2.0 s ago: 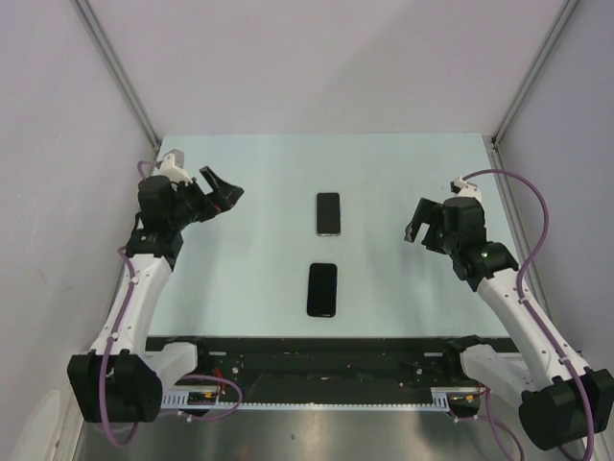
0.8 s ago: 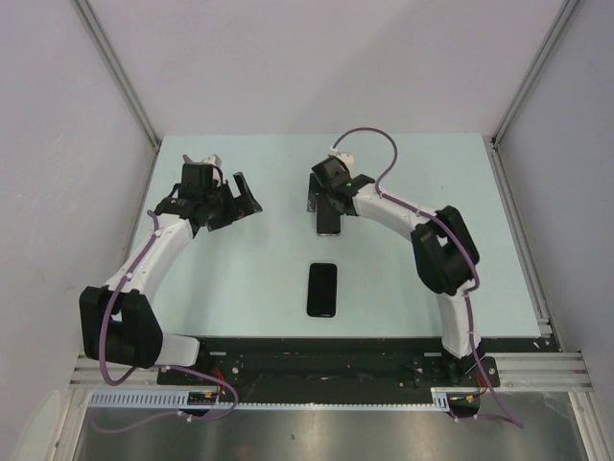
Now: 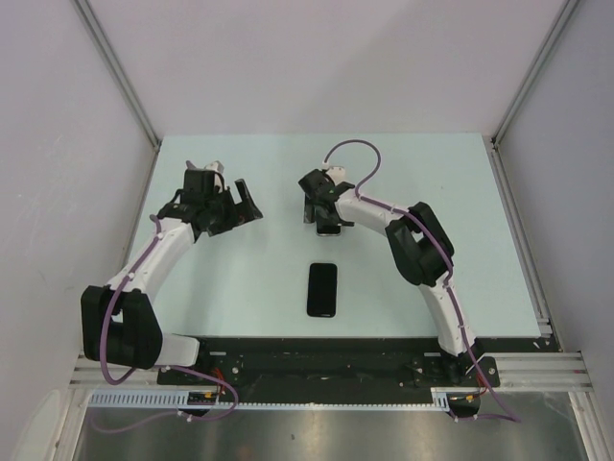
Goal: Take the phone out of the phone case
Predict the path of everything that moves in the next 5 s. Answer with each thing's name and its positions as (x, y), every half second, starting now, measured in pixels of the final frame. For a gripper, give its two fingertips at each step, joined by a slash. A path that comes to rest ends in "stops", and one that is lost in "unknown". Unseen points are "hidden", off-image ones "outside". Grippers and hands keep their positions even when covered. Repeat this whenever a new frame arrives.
black phone: (328, 213) (331, 219) (332, 224) (322, 222) (320, 226) (340, 199) (356, 190) (356, 190) (354, 181) (352, 161) (351, 150)
clear phone case: (328, 214) (331, 219) (332, 224) (322, 222) (320, 226) (340, 199) (356, 191) (356, 190) (354, 181) (352, 162) (351, 151)
robot's left gripper: (233, 226)/(260, 216) (245, 231)/(270, 218) (285, 230)/(304, 213) (308, 226)/(322, 212) (320, 223)/(321, 222) (338, 188)/(338, 187) (358, 181)/(358, 180) (361, 186)/(361, 184) (356, 176)/(355, 175) (354, 143)/(353, 142) (353, 138)/(352, 137)
robot's right gripper: (317, 220)/(345, 222) (320, 222)/(343, 223) (320, 229)/(344, 232) (309, 229)/(332, 232) (307, 225)/(334, 229) (364, 195)/(383, 205) (370, 207)/(372, 210) (373, 213)/(373, 213) (369, 201)/(369, 201) (374, 172)/(374, 172) (374, 170)/(374, 170)

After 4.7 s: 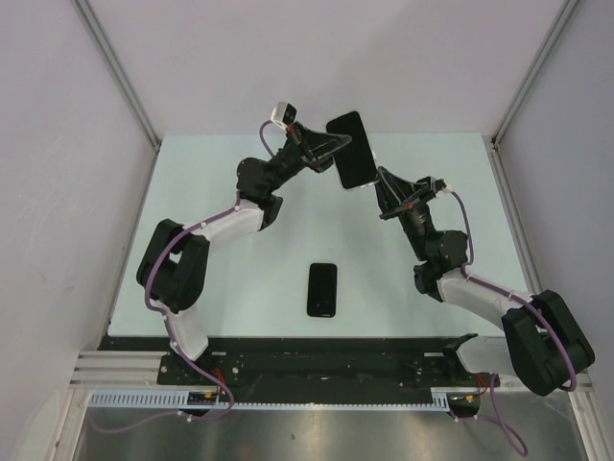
black phone: (351, 150) (351, 151) (353, 162) (354, 172) (366, 193) (406, 206) (432, 242) (426, 244) (423, 244) (419, 237) (416, 231)
clear phone case: (351, 151) (351, 151) (353, 162) (354, 172) (366, 193) (406, 207) (432, 242) (426, 244) (423, 244) (419, 237) (416, 231)
robot's left gripper: (353, 139)/(352, 137) (354, 139)/(353, 137) (356, 152)/(355, 151) (358, 163)/(357, 161) (377, 203)/(373, 188) (371, 228)/(370, 211) (356, 226)/(375, 220) (365, 256)/(387, 262) (368, 259)/(389, 266) (368, 257)/(389, 264) (373, 255)/(393, 263)
robot's right gripper: (374, 169)/(374, 169) (374, 169)/(374, 169) (368, 177)/(369, 180) (357, 186)/(357, 187) (365, 207)/(365, 208) (408, 215)/(409, 216) (432, 256)/(434, 257) (427, 255)/(429, 256) (419, 258)/(424, 260) (415, 252)/(417, 253) (410, 247)/(411, 247)

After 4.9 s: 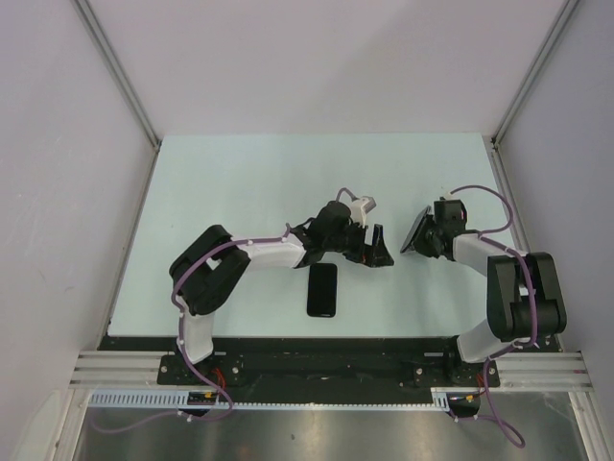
black phone: (416, 230) (415, 248) (420, 246) (420, 246) (423, 247) (428, 243) (432, 240) (431, 243) (418, 255) (413, 254) (405, 252)
clear phone case: (416, 230) (415, 248) (420, 246) (420, 246) (423, 247) (428, 243) (432, 240) (431, 243) (419, 255) (414, 254) (408, 253)
robot's left gripper: (373, 255)/(393, 263) (378, 252)/(397, 265) (392, 248)/(409, 266) (395, 252)/(412, 271) (400, 246)/(416, 263) (404, 248)/(415, 258) (407, 246)/(417, 254) (408, 249)/(418, 258) (399, 262)/(407, 269) (394, 259)/(402, 265) (390, 259)/(396, 263)
robot's right gripper: (410, 247)/(412, 248) (412, 262)/(414, 263) (412, 263)/(413, 264) (411, 263)/(413, 264) (412, 264)/(414, 265) (415, 259)/(416, 261) (419, 255)/(420, 256) (420, 260)/(422, 261) (414, 271)/(415, 272) (408, 268)/(409, 269) (402, 266)/(403, 267)

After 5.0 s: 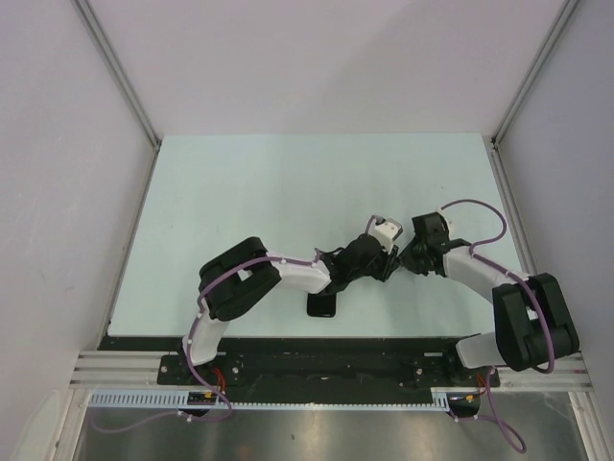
black phone: (405, 252) (400, 249) (393, 241) (381, 227) (378, 222) stops
clear phone case: (408, 253) (403, 250) (405, 253) (409, 260) (425, 267) (467, 245) (460, 261) stops
robot's left gripper: (389, 258)/(396, 263) (385, 256)/(391, 260) (386, 258)/(389, 260) (358, 231)/(359, 231) (360, 232)/(361, 232) (328, 214)/(331, 215) (300, 226)/(311, 226) (260, 226)/(280, 220) (256, 229)/(278, 223) (258, 231)/(280, 224) (269, 251)/(288, 242)
robot's right gripper: (401, 265)/(403, 266) (396, 262)/(398, 263) (396, 262)/(398, 263) (397, 273)/(399, 274) (419, 282)/(421, 283) (448, 254)/(451, 258) (470, 249)/(492, 275) (361, 251)/(393, 259) (311, 286)/(343, 285) (305, 289)/(336, 288) (310, 289)/(335, 288)

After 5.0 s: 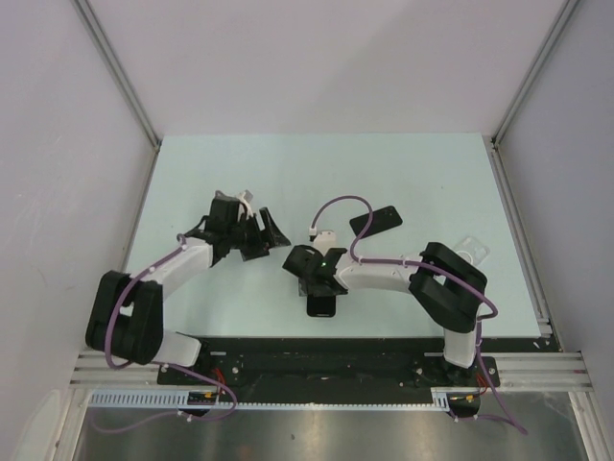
black phone in dark case: (322, 289) (309, 294) (302, 292) (307, 281) (312, 242) (311, 218) (309, 215) (301, 203) (296, 187) (295, 183) (291, 178)
robot's left gripper: (269, 253)/(289, 243) (283, 277)/(298, 264) (295, 284)/(305, 274) (310, 279)/(311, 277) (311, 220)/(312, 219) (311, 201)/(310, 199) (309, 199)/(308, 197) (301, 184)/(300, 182) (295, 170)/(294, 168) (292, 164)/(290, 162) (288, 158)/(287, 157)
robot's right gripper: (310, 289)/(335, 288) (291, 292)/(315, 291) (291, 292)/(315, 292) (293, 287)/(322, 287) (331, 239)/(349, 246) (329, 238)/(332, 242) (327, 236)/(327, 236) (322, 223)/(322, 223) (320, 206)/(320, 206) (319, 201)/(319, 201) (317, 198)/(317, 198)

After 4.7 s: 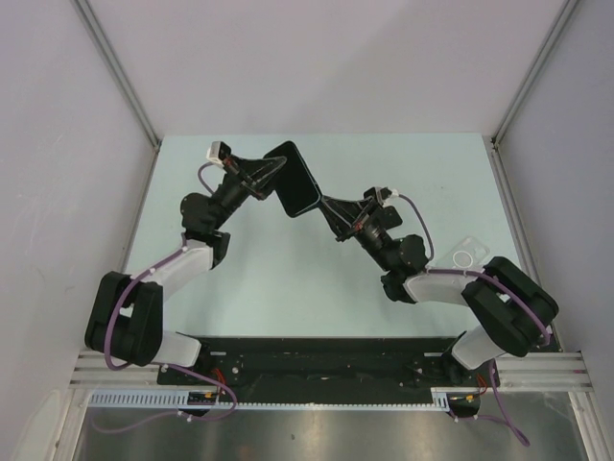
black phone in dark case: (293, 179) (291, 177) (290, 178) (296, 190) (303, 205) (319, 221) (343, 235) (343, 251) stops
robot's left gripper: (289, 160)/(287, 158) (288, 158)/(286, 156) (289, 158)/(287, 156) (298, 167)/(297, 165) (310, 184)/(302, 170) (317, 217)/(318, 199) (301, 219)/(314, 206) (293, 255)/(314, 245) (304, 272)/(326, 275) (320, 262)/(344, 274) (320, 256)/(340, 265)
robot's right gripper: (318, 199)/(318, 199) (315, 198)/(315, 198) (302, 192)/(302, 195) (292, 203)/(292, 204) (299, 220)/(299, 221) (321, 229)/(322, 230) (349, 245)/(351, 246) (350, 263)/(352, 263) (346, 259)/(348, 260) stops

